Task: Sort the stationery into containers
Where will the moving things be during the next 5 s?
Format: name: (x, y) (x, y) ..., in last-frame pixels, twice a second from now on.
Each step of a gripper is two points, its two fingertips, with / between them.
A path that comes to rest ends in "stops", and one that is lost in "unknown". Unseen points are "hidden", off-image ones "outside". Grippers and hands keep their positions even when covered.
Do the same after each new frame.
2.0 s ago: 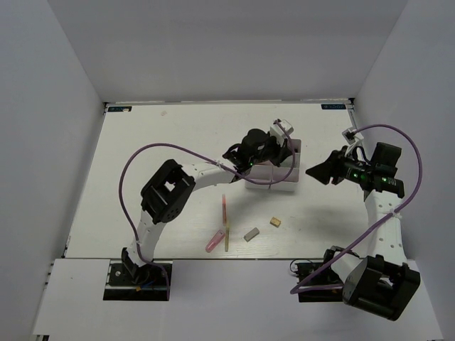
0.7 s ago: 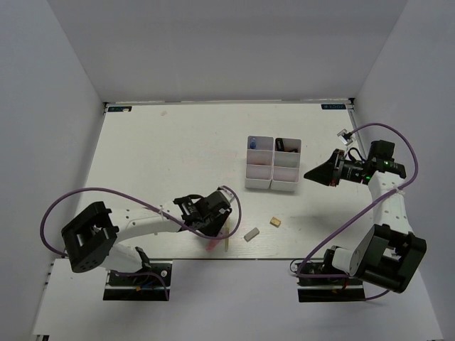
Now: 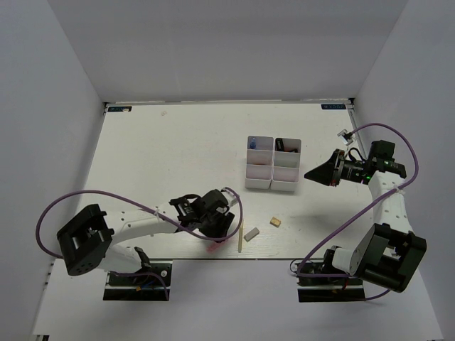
pink translucent highlighter: (218, 244) (216, 243) (216, 242) (219, 230) (254, 188) (279, 156) (287, 150) (288, 149) hidden hidden hidden
robot's left gripper: (215, 231)/(225, 238) (217, 235)/(227, 243) (222, 232)/(228, 238) (222, 225)/(226, 229) (261, 176)/(265, 179) (288, 139)/(291, 142) (292, 140)/(294, 143) (290, 141)/(293, 144) (285, 140)/(293, 149) (262, 160)/(267, 164) (163, 199)/(185, 201)
robot's right gripper: (305, 174)/(306, 173) (305, 174)/(306, 173) (305, 174)/(306, 173) (306, 175)/(307, 174) (306, 174)/(307, 173) (307, 174)/(308, 173) (308, 174)/(309, 173) (312, 169)/(313, 166) (313, 167)/(315, 161) (310, 178)/(314, 172) (302, 155)/(307, 150)

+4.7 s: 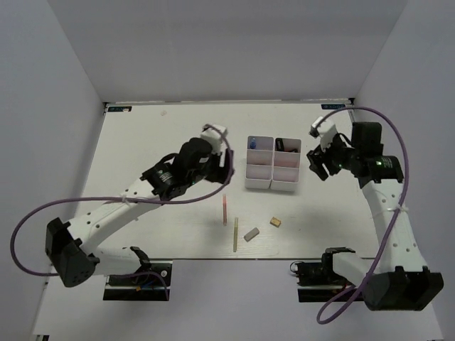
robot's left gripper: (214, 164)/(233, 172) (161, 203)/(183, 203) (165, 210)/(184, 209) (166, 210)/(185, 210) (166, 211)/(185, 210) (177, 214)/(193, 216) stops
robot's right gripper: (311, 167)/(324, 153) (280, 180)/(280, 180) (276, 232)/(281, 223) (272, 226)/(280, 213) (274, 223)/(276, 219) (274, 202)/(275, 199) (284, 180)/(286, 177) (286, 175)/(288, 172) (282, 175)/(282, 175) (267, 237)/(263, 228) (257, 238)/(251, 227)

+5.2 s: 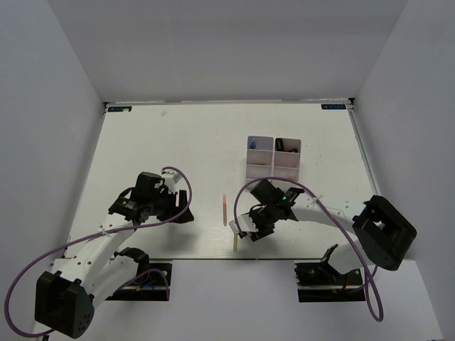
robot's left gripper: (179, 216)/(193, 218) (179, 216)/(193, 218) (179, 216)/(193, 218) (179, 216)/(193, 218) (179, 215)/(193, 218) (179, 215)/(193, 218) (179, 215)/(193, 218) (179, 215)/(193, 218) (187, 216)/(188, 217) (205, 204)/(222, 210) (217, 196)/(229, 198)
robot's right gripper: (254, 235)/(249, 225) (251, 232)/(245, 223) (249, 232)/(243, 222) (246, 231)/(239, 223) (247, 232)/(245, 230) (263, 190)/(263, 187) (286, 176)/(288, 174) (285, 177)/(286, 174) (285, 171)/(285, 171) (283, 175)/(283, 175) (295, 173)/(295, 173)

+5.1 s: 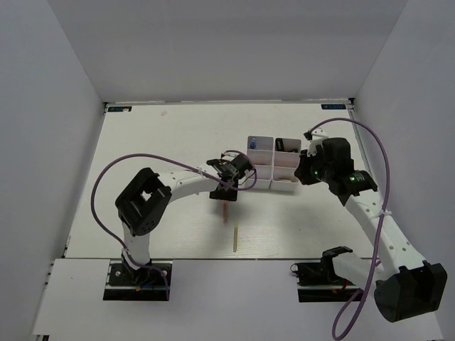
orange pen: (225, 208) (221, 210) (224, 207) (244, 189) (260, 171) (262, 169) (262, 173) (262, 178) stops
robot's left gripper: (218, 198)/(229, 199) (222, 201)/(224, 201) (223, 198)/(225, 198) (252, 179)/(253, 179) (269, 164)/(270, 165) (270, 154)/(271, 155) (266, 158)/(270, 167) (265, 168)/(265, 168) (220, 210)/(234, 212) (231, 222)/(243, 222) (234, 224)/(237, 225)

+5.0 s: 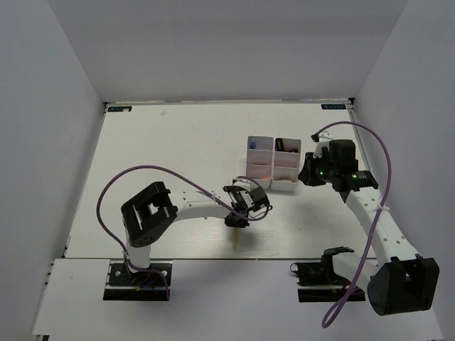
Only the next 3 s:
yellow pen: (235, 234) (225, 237) (243, 200) (259, 165) (259, 167) (260, 171) (260, 173)
robot's left gripper: (234, 224)/(237, 225) (227, 224)/(229, 225) (247, 190)/(248, 191) (268, 151)/(268, 153) (266, 155)/(267, 156) (266, 162)/(268, 166) (265, 159)/(268, 164)
robot's right gripper: (299, 176)/(303, 176) (299, 176)/(305, 175) (297, 176)/(305, 175) (294, 177)/(303, 175) (291, 181)/(299, 177) (290, 181)/(298, 178) (286, 183)/(303, 177)

